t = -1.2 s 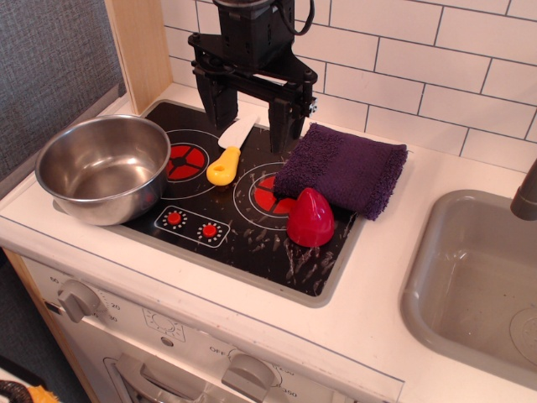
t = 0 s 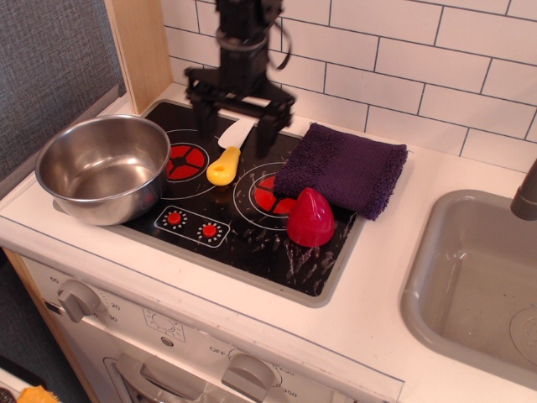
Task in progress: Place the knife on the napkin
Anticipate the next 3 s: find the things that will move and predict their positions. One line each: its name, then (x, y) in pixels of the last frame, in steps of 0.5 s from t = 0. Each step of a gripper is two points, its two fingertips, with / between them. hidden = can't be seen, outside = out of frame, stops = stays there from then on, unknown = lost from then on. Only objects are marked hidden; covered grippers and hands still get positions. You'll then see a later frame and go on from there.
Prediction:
toy knife with yellow handle: (232, 152) (229, 151) (227, 148) (260, 110) (322, 107) (335, 147) (337, 155)
black robot gripper: (206, 138)/(262, 156) (192, 158)/(242, 170) (186, 170)/(227, 177) (221, 138)/(256, 145) (280, 137)/(316, 144) (286, 152)/(341, 163) (253, 123)/(314, 145)

